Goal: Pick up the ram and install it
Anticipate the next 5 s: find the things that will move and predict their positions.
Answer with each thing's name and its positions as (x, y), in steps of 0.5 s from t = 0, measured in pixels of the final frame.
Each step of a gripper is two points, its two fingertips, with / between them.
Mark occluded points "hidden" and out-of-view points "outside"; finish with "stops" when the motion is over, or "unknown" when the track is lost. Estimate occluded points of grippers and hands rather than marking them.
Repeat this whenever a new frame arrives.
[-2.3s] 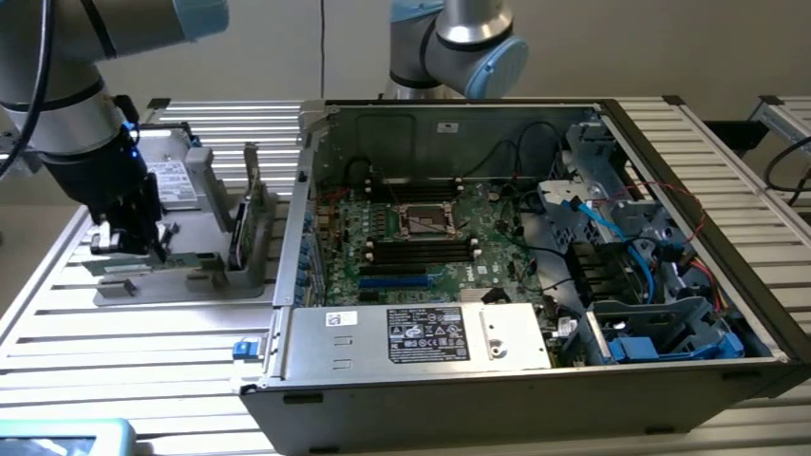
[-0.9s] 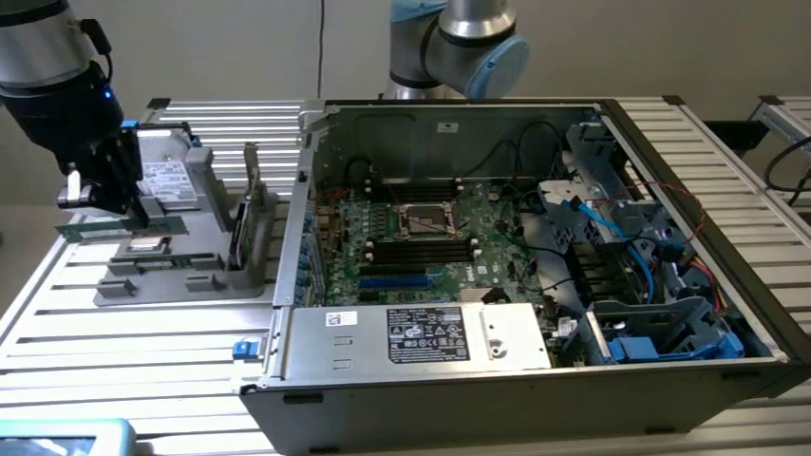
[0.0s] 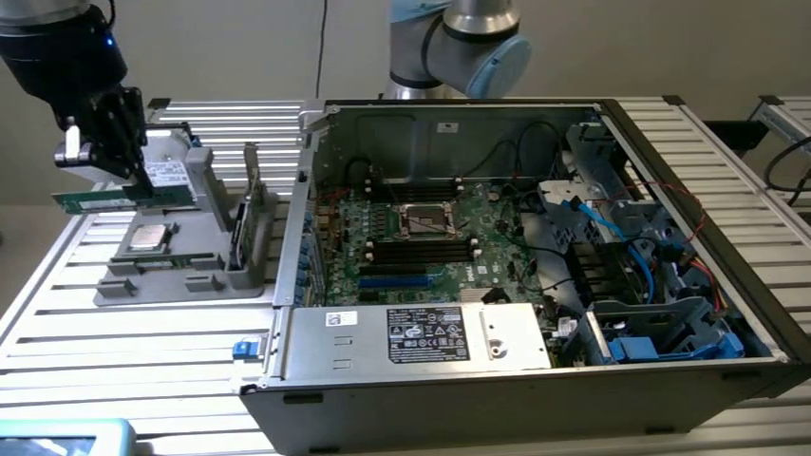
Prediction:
green RAM stick: (123, 199) (132, 182) (140, 165) (160, 159) (183, 155) (206, 151) (229, 148) (253, 147) (277, 146) (301, 146) (325, 145)
gripper: (143, 196)/(142, 197) (148, 179)/(147, 180) (160, 161)/(159, 163) (176, 145)/(175, 147) (200, 144)/(200, 145) (225, 143)/(224, 145) (249, 143)/(249, 144) (273, 142)/(273, 144) (297, 142)/(297, 143) (321, 141)/(321, 143) (345, 141)/(345, 142)

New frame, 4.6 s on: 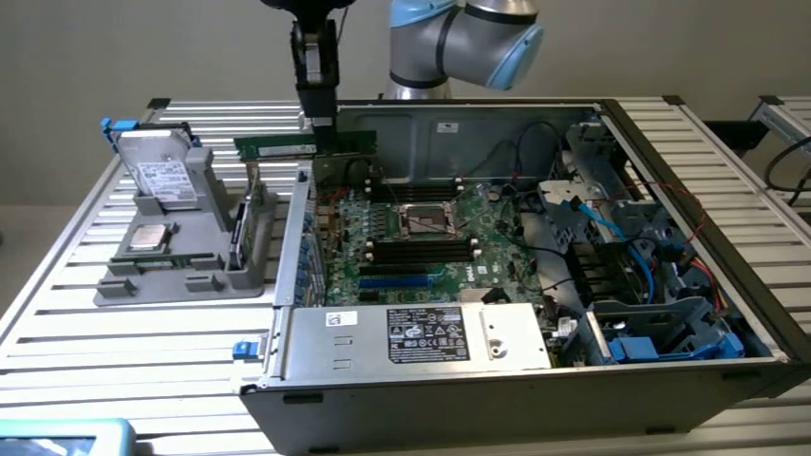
green RAM stick: (305, 146) (329, 144) (354, 145) (377, 147) (400, 148) (422, 152) (440, 155) stops
gripper: (326, 141)/(326, 143) (350, 141)/(350, 142) (373, 141)/(373, 142) (396, 141)/(397, 143) (420, 143)/(420, 145) (442, 146)/(442, 148) (459, 150)/(459, 151) stops

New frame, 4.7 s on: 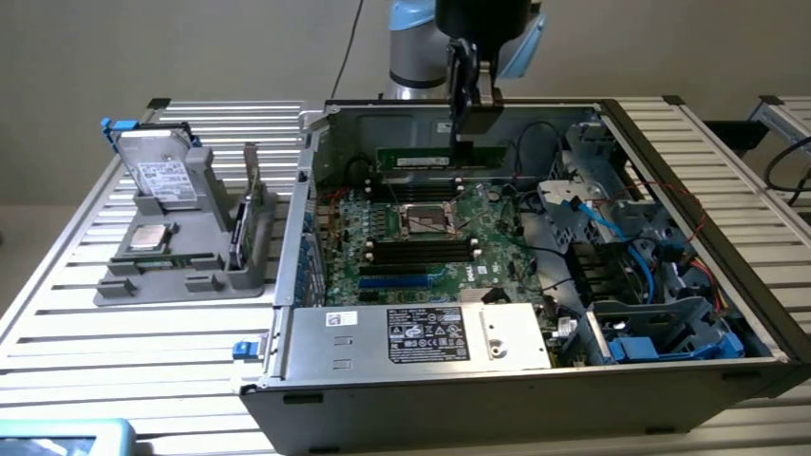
gripper: (459, 155)/(459, 156) (458, 151)/(458, 152) (456, 146)/(457, 147) (455, 143)/(455, 144) (453, 143)/(454, 144) (452, 145)/(452, 146) (451, 147)/(452, 149) (451, 150)/(451, 151) (449, 155)/(449, 156) (448, 161)/(448, 162) (447, 167)/(447, 168)

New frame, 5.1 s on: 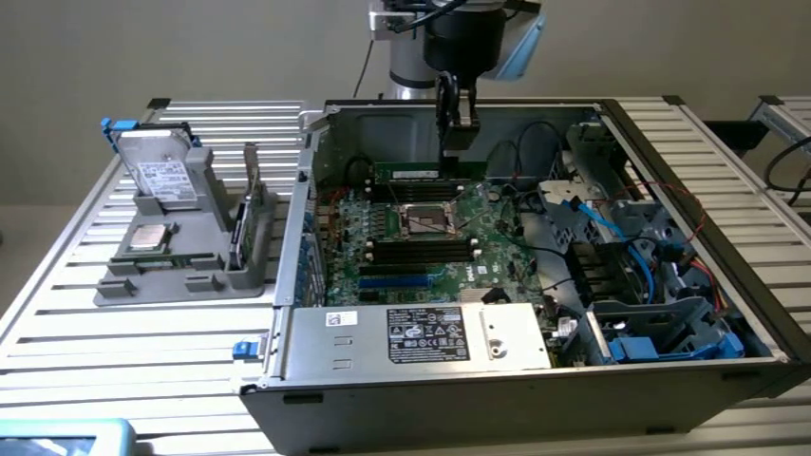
green RAM stick: (431, 172) (430, 177) (429, 181) (429, 185) (428, 189) (428, 191) (428, 195) (428, 199) (427, 203) (427, 206) (427, 210)
gripper: (447, 168)/(447, 170) (446, 174)/(446, 176) (445, 179)/(446, 181) (445, 182)/(445, 184) (444, 186)/(445, 187) (444, 188)/(444, 189) (443, 191)/(444, 192) (443, 195)/(444, 196) (443, 199)/(443, 200) (442, 203)/(443, 204) (442, 207)/(442, 208)

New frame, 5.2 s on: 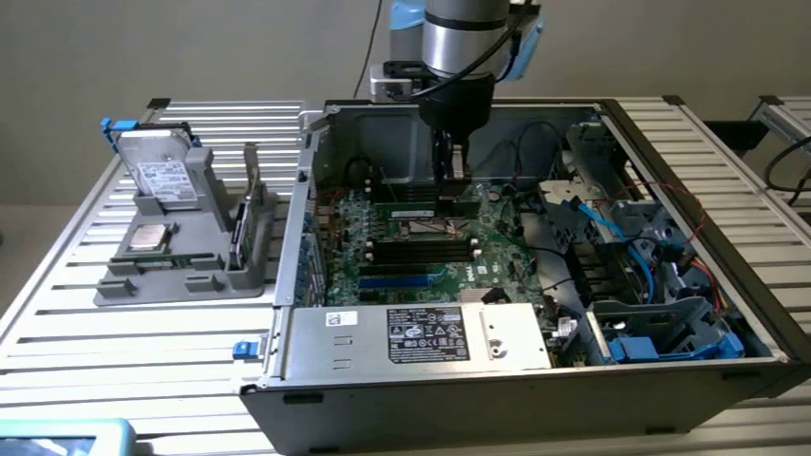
green RAM stick: (427, 212) (427, 215) (427, 218) (427, 221) (427, 225) (427, 228) (426, 231) (426, 233) stops
gripper: (442, 208)/(442, 210) (442, 212)/(442, 214) (442, 215)/(442, 216) (442, 218)/(442, 220) (441, 222)/(442, 223) (441, 224)/(441, 226) (441, 227)/(441, 228) (440, 229)/(441, 230) stops

